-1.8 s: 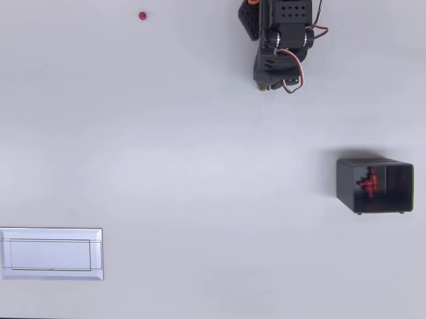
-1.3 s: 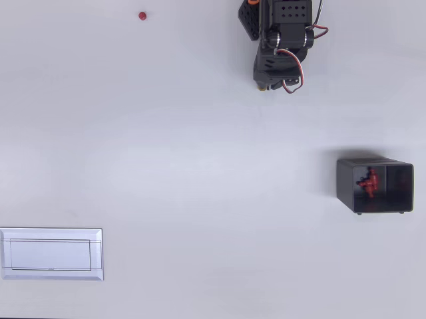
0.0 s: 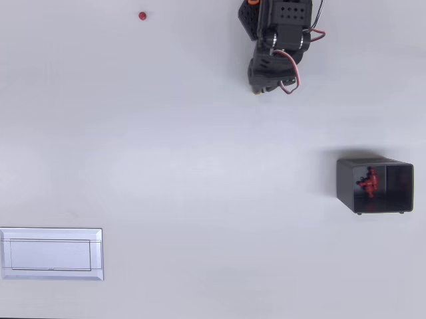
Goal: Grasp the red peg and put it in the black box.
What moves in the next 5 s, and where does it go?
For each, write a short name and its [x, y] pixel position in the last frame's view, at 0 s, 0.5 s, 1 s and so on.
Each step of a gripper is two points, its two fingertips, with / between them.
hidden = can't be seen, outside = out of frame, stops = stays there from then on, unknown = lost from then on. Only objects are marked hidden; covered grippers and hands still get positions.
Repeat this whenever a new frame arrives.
black robot gripper: [257, 92]/[264, 91] [229, 91]/[235, 92] [211, 63]/[216, 66] [201, 23]/[204, 29] [187, 11]/[189, 18] [175, 8]/[178, 18] [166, 10]/[168, 22] [158, 13]/[158, 27] [156, 7]/[156, 26] [154, 6]/[152, 25] [147, 8]/[145, 28]

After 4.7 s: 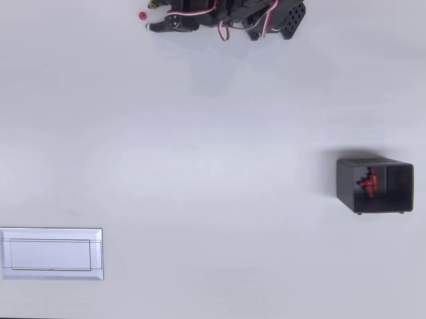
red peg: [142, 16] [142, 16] [142, 19] [142, 19] [142, 18] [142, 17] [142, 16] [147, 23] [142, 72] [199, 146] [276, 205]
black robot gripper: [150, 6]/[148, 26] [145, 9]/[144, 29] [143, 9]/[142, 29] [141, 9]/[140, 29] [141, 10]/[140, 26] [141, 11]/[140, 23] [141, 11]/[140, 21] [146, 17]/[145, 27] [139, 66]/[144, 79] [193, 141]/[206, 149] [269, 204]/[283, 205]

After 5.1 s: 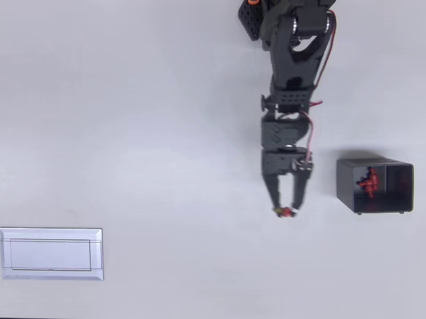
red peg: [286, 213] [343, 201] [372, 188] [378, 192] [371, 183] [366, 177] stops
black robot gripper: [279, 212]/[293, 213] [336, 203]/[350, 198] [364, 191]/[379, 183] [370, 195]/[385, 187] [369, 197]/[392, 186] [354, 193]/[381, 182] [299, 169]/[314, 166] [266, 129]/[273, 128] [263, 100]/[269, 99] [264, 90]/[271, 88] [265, 90]/[271, 88]

